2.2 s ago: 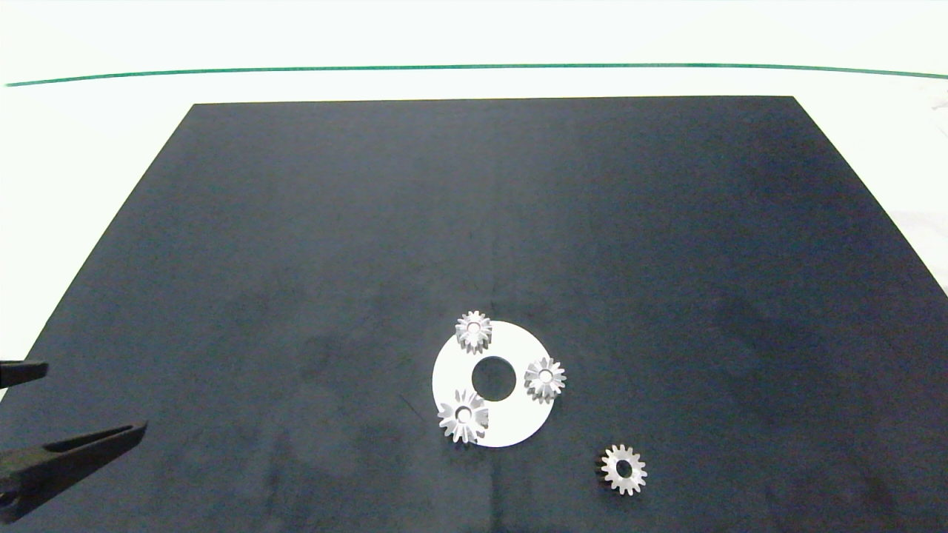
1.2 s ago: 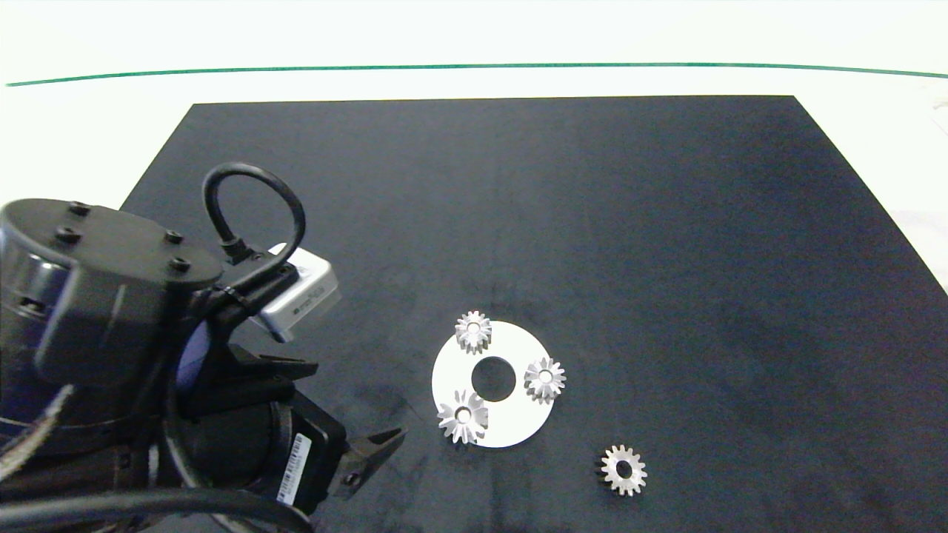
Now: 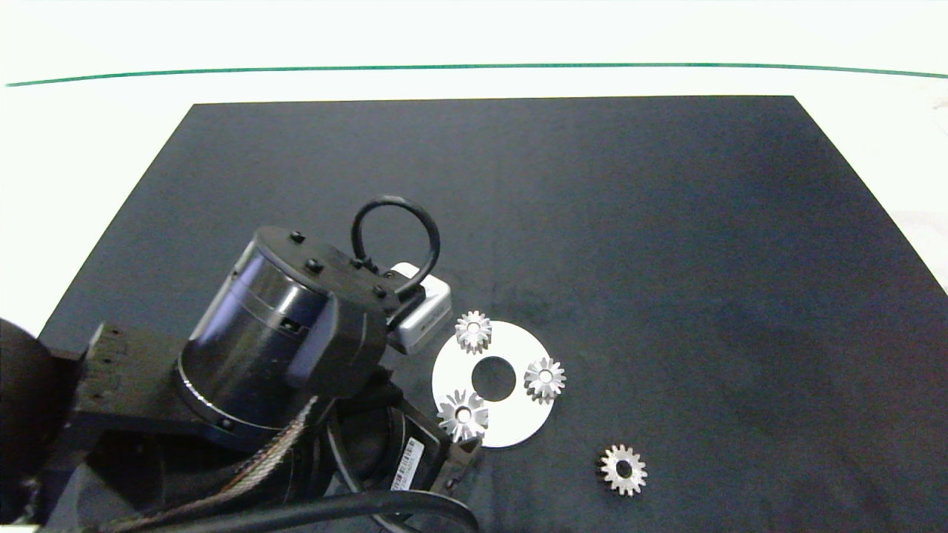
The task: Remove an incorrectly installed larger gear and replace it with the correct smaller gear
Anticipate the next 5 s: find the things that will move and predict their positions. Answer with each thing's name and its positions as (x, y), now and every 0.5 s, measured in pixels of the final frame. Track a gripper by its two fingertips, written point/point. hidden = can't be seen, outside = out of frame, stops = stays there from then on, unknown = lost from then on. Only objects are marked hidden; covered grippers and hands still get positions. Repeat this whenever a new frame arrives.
large silver gear: (464, 416) (464, 416) (464, 416) (464, 416) hidden hidden hidden hidden hidden hidden (453, 396)
left gripper: (481, 441)/(394, 378) (514, 456)/(427, 393) (516, 443)/(432, 382) (511, 444)/(430, 384) (510, 443)/(432, 386) (495, 440)/(441, 398) (488, 436)/(449, 404) (491, 434)/(453, 403) (493, 434)/(454, 403) (489, 421)/(449, 389) (471, 416)/(430, 383)

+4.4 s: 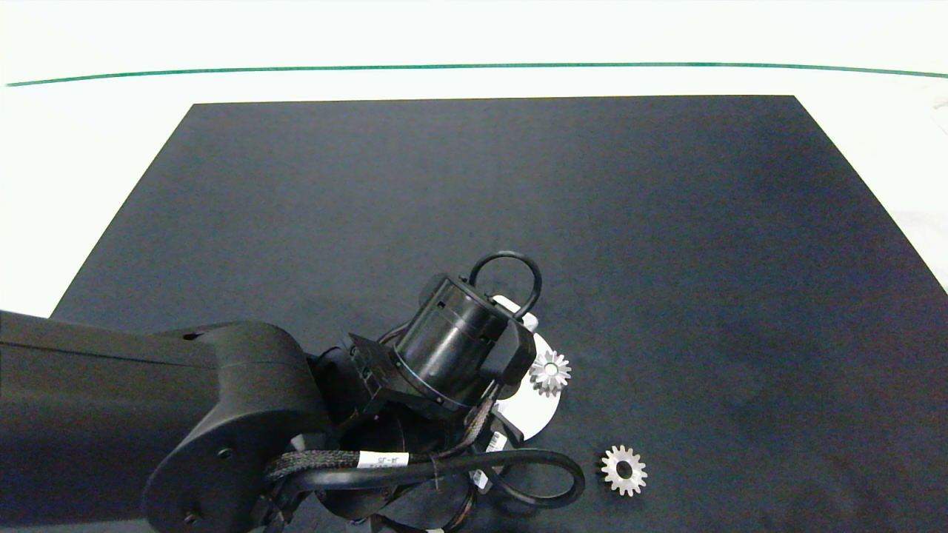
large silver gear: hidden (461, 397) (407, 394) (372, 418) stops
left gripper: (492, 422)/(452, 391) (479, 416)/(439, 384) (424, 415)/(382, 381) (369, 427)/(336, 396) (300, 404)/(277, 383) (108, 369)/(103, 365) outside outside outside outside outside
right gripper: outside outside outside outside outside outside outside outside outside (870, 453)/(872, 447) (797, 462)/(799, 457)

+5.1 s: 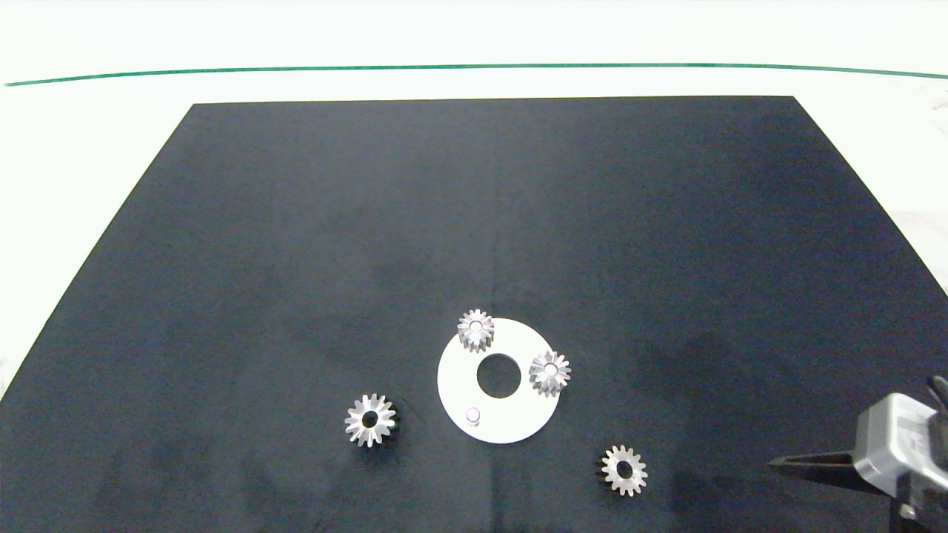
right gripper: (769, 465)/(770, 460) (751, 459)/(756, 449) (686, 506)/(739, 404) (644, 516)/(693, 415) (615, 524)/(659, 426) (605, 531)/(645, 437) (595, 520)/(631, 434) (598, 506)/(624, 441) (602, 497)/(621, 447) (604, 495)/(621, 449) (602, 488)/(619, 442)

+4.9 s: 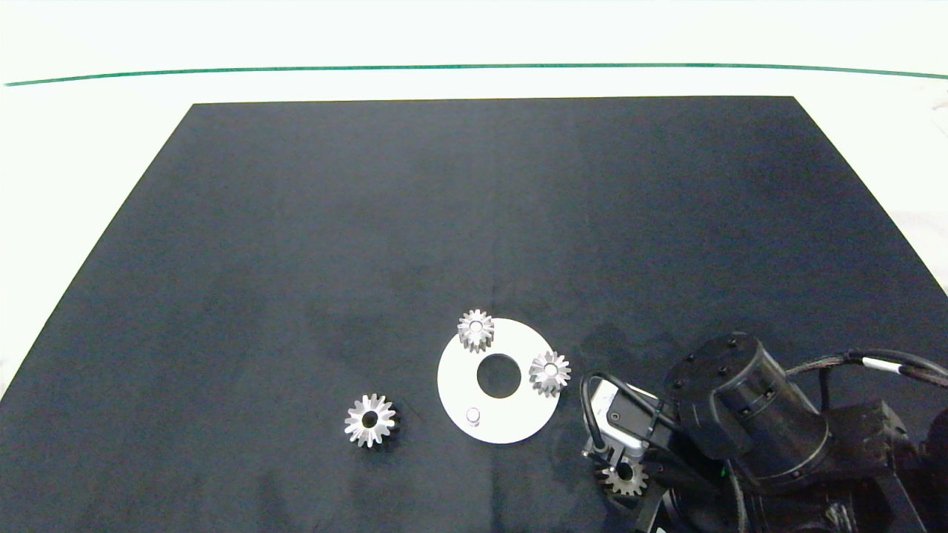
small silver gear: (624, 471) (603, 443) (544, 410) (498, 425) (487, 422) (483, 419) (482, 415) stops
right gripper: (606, 496)/(622, 450) (588, 467)/(606, 421) (527, 435)/(547, 389) (483, 451)/(501, 404) (472, 447)/(491, 401) (470, 445)/(487, 398) (470, 442)/(487, 396) (470, 440)/(487, 394) stops

